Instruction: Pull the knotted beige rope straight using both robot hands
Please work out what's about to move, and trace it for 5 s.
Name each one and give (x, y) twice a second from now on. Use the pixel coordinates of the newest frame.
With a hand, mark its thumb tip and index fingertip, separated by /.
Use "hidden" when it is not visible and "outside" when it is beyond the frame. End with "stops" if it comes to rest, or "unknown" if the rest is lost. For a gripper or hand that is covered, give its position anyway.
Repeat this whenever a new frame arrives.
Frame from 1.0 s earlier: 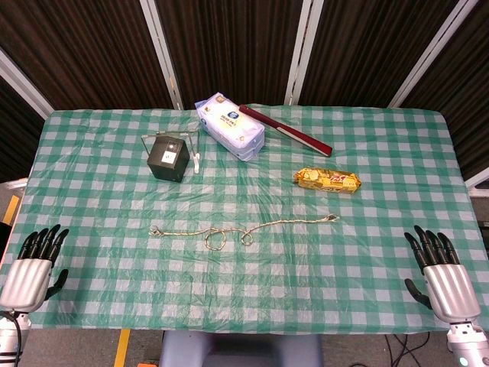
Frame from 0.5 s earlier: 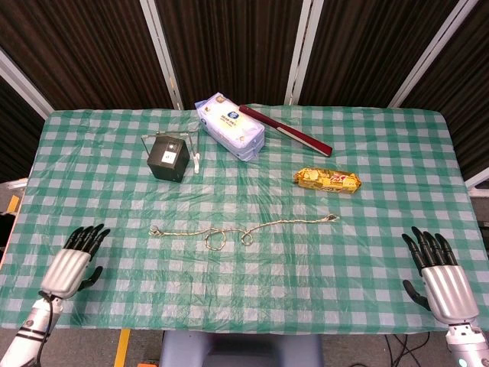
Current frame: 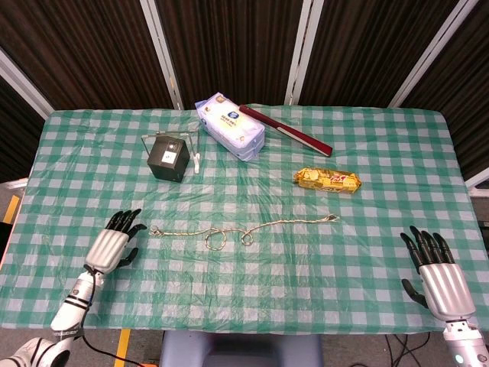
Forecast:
beige rope: (243, 231) (243, 231) (243, 231) (243, 231) (243, 232) (241, 232) (240, 232) (238, 232) (238, 232) (241, 233) (254, 230)
left robot hand: (137, 248)/(146, 227) (150, 241)/(157, 228) (160, 237)/(164, 230) (163, 238)/(166, 232) (161, 240)/(164, 235) (157, 241)/(159, 236) (156, 241)/(157, 236) (154, 240)/(157, 236) (153, 239)/(154, 235) (138, 235)/(140, 230) (115, 235)/(116, 230)
right robot hand: (403, 280)/(402, 234) (406, 278)/(406, 232) (411, 276)/(412, 230) (412, 275)/(413, 229) (385, 256)/(379, 215) (340, 221)/(332, 201) (325, 221)/(319, 211) (319, 221)/(315, 214) (319, 222)/(316, 215) (342, 214)/(338, 207) (392, 224)/(390, 216)

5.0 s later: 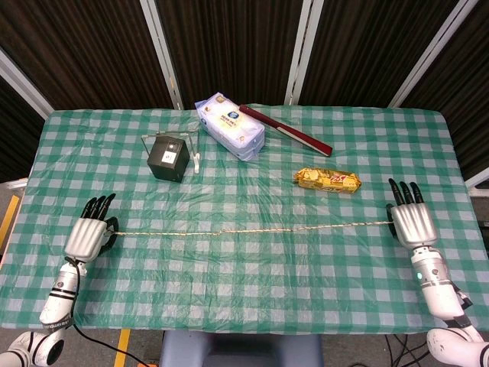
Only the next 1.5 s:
beige rope: (254, 230) (256, 236) (260, 239) (262, 239)
left robot hand: (115, 235)/(116, 230) (117, 237)/(118, 232) (122, 239)/(124, 234) (124, 244)/(132, 216)
right robot hand: (392, 224)/(390, 216) (396, 235)/(394, 227) (393, 239)/(391, 232) (393, 242)/(387, 220)

